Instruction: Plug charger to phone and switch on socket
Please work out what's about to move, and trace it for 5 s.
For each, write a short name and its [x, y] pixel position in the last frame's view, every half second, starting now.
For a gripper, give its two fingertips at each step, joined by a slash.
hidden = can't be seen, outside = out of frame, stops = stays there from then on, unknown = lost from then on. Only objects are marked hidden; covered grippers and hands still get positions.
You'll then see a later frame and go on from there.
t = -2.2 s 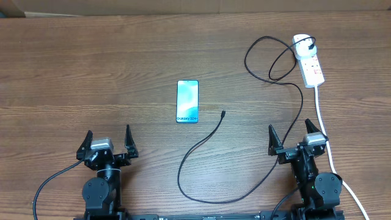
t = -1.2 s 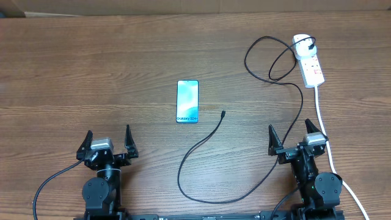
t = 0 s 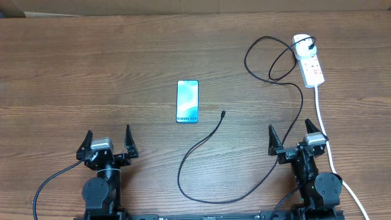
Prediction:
robot's left gripper: [93, 132]/[126, 127] [93, 132]/[126, 127] [93, 132]/[126, 127] [93, 132]/[126, 127] [95, 131]/[128, 127] [127, 124]/[150, 130] [109, 122]/[142, 131] [109, 111]/[143, 111] [105, 128]/[144, 122] [148, 123]/[183, 117] [168, 129]/[202, 125]

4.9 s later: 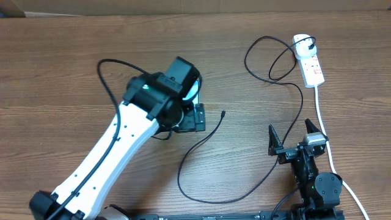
robot's left gripper: [166, 128]/[200, 125] [177, 132]/[210, 128] [195, 135]/[228, 137] [183, 122]/[217, 119] [172, 106]/[203, 101] [176, 106]/[206, 104] [168, 99]/[198, 94] [169, 97]/[199, 93] [172, 101]/[200, 98] [174, 105]/[201, 102] [174, 103]/[200, 102]

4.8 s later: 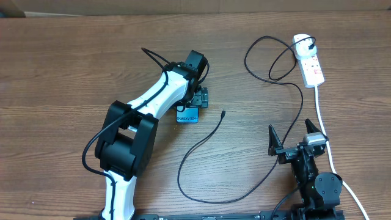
Galaxy phone with blue screen: [188, 101] [188, 101] [188, 101] [188, 101] [188, 101] [188, 101] [190, 104] [191, 109] stops
robot's left gripper: [173, 105]/[200, 104] [174, 103]/[201, 103] [174, 103]/[200, 103] [177, 102]/[199, 102] [178, 102]/[198, 102] [178, 103]/[197, 102] [180, 105]/[199, 104] [183, 109]/[200, 105] [178, 109]/[198, 106] [175, 110]/[201, 106] [178, 110]/[198, 107]

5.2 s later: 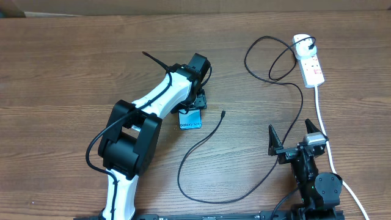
Galaxy phone with blue screen: [189, 108] [190, 108] [190, 109] [190, 110] [193, 105] [193, 88] [188, 80] [188, 80] [189, 82] stops
robot's left gripper: [179, 110]/[197, 107] [179, 111]/[197, 108] [181, 116]/[198, 112] [182, 115]/[198, 106] [195, 112]/[207, 98] [193, 94]/[197, 75] [187, 87]/[188, 66] [188, 87]/[188, 67] stops

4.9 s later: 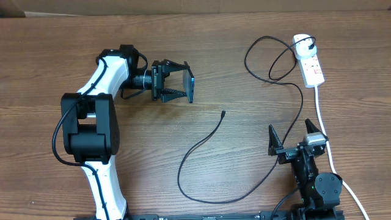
Galaxy phone with blue screen: [188, 83] [188, 83] [186, 88] [175, 94] [170, 97] [169, 101] [169, 103] [172, 95] [178, 89] stops
robot's left gripper: [188, 90]/[188, 70] [188, 90]/[188, 70] [185, 94]/[189, 76] [174, 100]/[182, 85] [168, 103]/[178, 90] [159, 106]/[172, 93] [165, 108]/[182, 102] [158, 91]/[176, 84] [168, 91]/[187, 82] stops
robot's right gripper: [272, 126]/[305, 120] [272, 126]/[305, 120] [272, 126]/[305, 120] [272, 126]/[305, 120] [272, 126]/[305, 120] [272, 126]/[305, 120] [272, 126]/[305, 120] [272, 126]/[305, 120] [272, 126]/[305, 120] [250, 143]/[277, 124] [250, 167]/[271, 132]

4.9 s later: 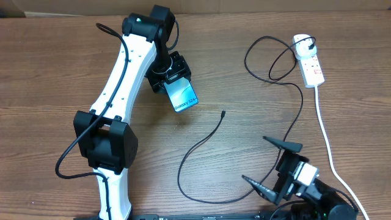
Galaxy phone with blue screen: [178, 88] [180, 87] [194, 81] [203, 75] [207, 73] [208, 73] [211, 74] stops
robot's left gripper: [169, 92]/[187, 81] [172, 91]/[190, 81] [188, 85]/[204, 71] [201, 82]/[214, 63] [205, 82]/[216, 62] [205, 83]/[216, 63] [209, 84]/[220, 64] stops
robot's right gripper: [246, 173]/[265, 137] [276, 125]/[309, 111] [252, 94]/[269, 105] [238, 84]/[253, 96] [221, 80]/[240, 88] [222, 75]/[236, 81] [219, 77]/[231, 82] [219, 83]/[228, 86] [218, 82]/[226, 85] [217, 83]/[224, 86] [219, 84]/[223, 86]

